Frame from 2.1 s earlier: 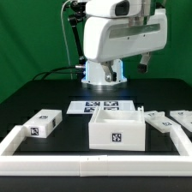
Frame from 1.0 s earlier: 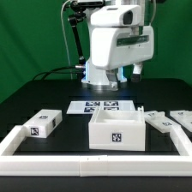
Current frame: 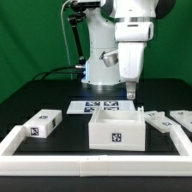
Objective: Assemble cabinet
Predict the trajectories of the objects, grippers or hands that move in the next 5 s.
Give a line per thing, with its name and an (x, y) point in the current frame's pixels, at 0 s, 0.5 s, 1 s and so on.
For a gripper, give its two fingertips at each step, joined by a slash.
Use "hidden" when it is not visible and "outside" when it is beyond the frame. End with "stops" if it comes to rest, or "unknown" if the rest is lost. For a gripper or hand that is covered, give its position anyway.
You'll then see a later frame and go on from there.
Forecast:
white cabinet body: (117, 129) (117, 129) (117, 129) (117, 129) (118, 128) (117, 127) (116, 128) (132, 135) (150, 140) (148, 141) (148, 141)
gripper: (131, 98)/(133, 91) (131, 101)/(133, 93) (128, 112)/(130, 103) (128, 121)/(130, 110) (128, 119)/(130, 112) (129, 116)/(129, 115) (129, 116)/(129, 115) (142, 123)/(142, 123) (156, 128)/(156, 128) (156, 128)/(156, 128) (156, 132)/(154, 124)

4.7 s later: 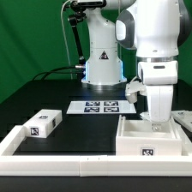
white cabinet door: (188, 121) (188, 121) (188, 121) (188, 121) (188, 121) (188, 121) (188, 121) (188, 121) (187, 120) (186, 119) (174, 107)
gripper: (156, 129)/(156, 128) (155, 132)/(152, 120) (154, 117)/(152, 107) (169, 108)/(166, 99) (172, 108)/(164, 100) (188, 112)/(177, 103) (190, 115)/(180, 105) (190, 120)/(180, 109) (186, 117)/(184, 115) (186, 117)/(185, 116) (173, 104)/(172, 103)

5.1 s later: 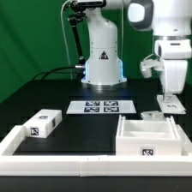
white cabinet door: (171, 104) (165, 105) (160, 106) (158, 107) (157, 109) (157, 109) (157, 109) (158, 111) (158, 113) (158, 116) (158, 120)
gripper: (168, 101)/(167, 101) (158, 101)/(157, 100) (156, 103)/(155, 102) (152, 105)/(152, 104) (154, 105)/(154, 104) (154, 105)/(154, 104) (154, 106)/(154, 105) (154, 107)/(154, 106) (155, 108)/(155, 107) (154, 114)/(154, 113) (154, 116)/(154, 115)

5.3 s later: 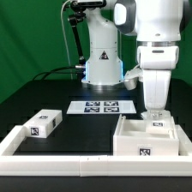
white cabinet door: (159, 122) (159, 124) (159, 127) (159, 129) stops
gripper: (154, 118)/(154, 117) (154, 124)/(154, 123) (155, 126)/(155, 125) (156, 125)/(156, 118) (161, 109)/(160, 100) (161, 107)/(159, 99) (167, 106)/(159, 98) (171, 107)/(160, 99) (166, 112)/(156, 104) (164, 120)/(154, 110) (163, 123)/(155, 113)

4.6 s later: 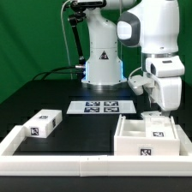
white cabinet body: (146, 141) (146, 141) (146, 141) (146, 141) (146, 141) (146, 141) (147, 141) (147, 141) (147, 141) (152, 142) (152, 142)
white cabinet door: (159, 129) (159, 129) (159, 129) (159, 129) (159, 129) (159, 129) (159, 129) (158, 129) (158, 129) (162, 129) (163, 129)
white cabinet door: (159, 121) (159, 121) (159, 121) (158, 118) (147, 109) (139, 107) (136, 109) (133, 110) (133, 110) (134, 112) (134, 113)
gripper: (164, 121)/(154, 111) (162, 122)/(155, 114) (158, 119)/(158, 118) (157, 116)/(156, 115) (149, 105)/(149, 104) (141, 105)/(141, 104) (137, 106)/(137, 105) (134, 108)/(134, 107) (134, 108)/(134, 107) (134, 110)/(135, 109) (134, 111)/(134, 110)

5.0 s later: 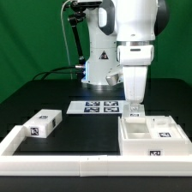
white cabinet door: (134, 113) (135, 118) (136, 120) (137, 124) (138, 129) stops
gripper: (134, 111)/(134, 110) (135, 115)/(135, 114) (136, 117)/(136, 116) (136, 121)/(136, 120) (138, 128)/(138, 126) (138, 126)/(138, 124) (126, 119)/(129, 110) (123, 108)/(136, 100) (118, 108)/(140, 101) (125, 106)/(157, 103) (127, 107)/(159, 103)

